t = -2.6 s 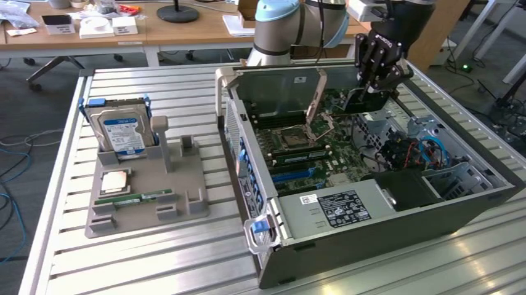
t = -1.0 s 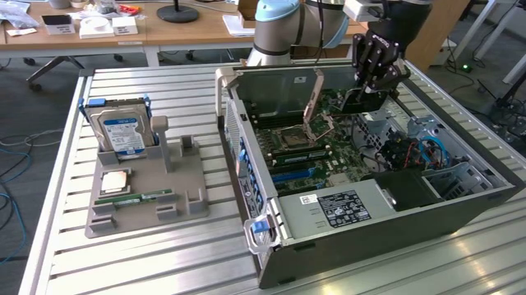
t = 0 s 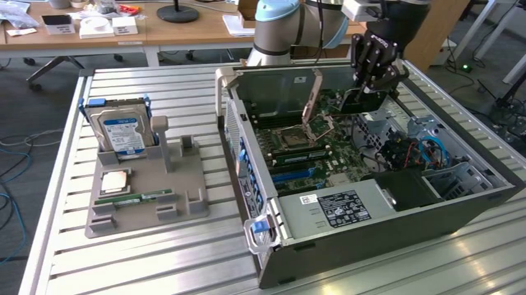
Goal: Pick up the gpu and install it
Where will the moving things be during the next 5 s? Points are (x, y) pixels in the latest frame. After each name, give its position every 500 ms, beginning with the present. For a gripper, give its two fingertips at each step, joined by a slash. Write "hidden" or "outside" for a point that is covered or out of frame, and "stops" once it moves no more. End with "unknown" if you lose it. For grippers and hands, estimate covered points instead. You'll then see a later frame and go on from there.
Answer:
graphics card with metal bracket: (346, 100) (344, 100) (342, 101) (341, 103) (340, 105) (339, 107) (338, 108) (337, 109) (337, 111) (336, 112) (334, 114)
gripper: (356, 94)/(360, 100) (353, 95)/(358, 100) (352, 95)/(356, 101) (352, 95)/(356, 101) (351, 96)/(355, 102) (349, 99)/(354, 105) (348, 102)/(352, 108) (347, 104)/(351, 110) stops

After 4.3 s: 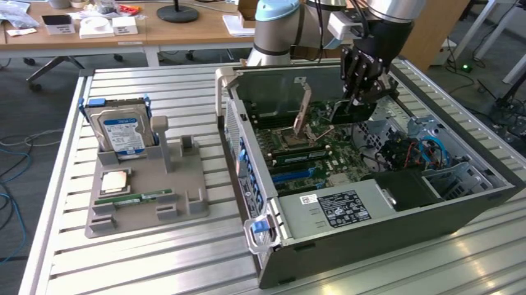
graphics card with metal bracket: (336, 111) (335, 113) (334, 116) (332, 118) (331, 120) stops
gripper: (346, 106)/(350, 111) (346, 107)/(350, 113) (345, 109)/(350, 114) (343, 112)/(347, 118) (341, 115)/(345, 120) stops

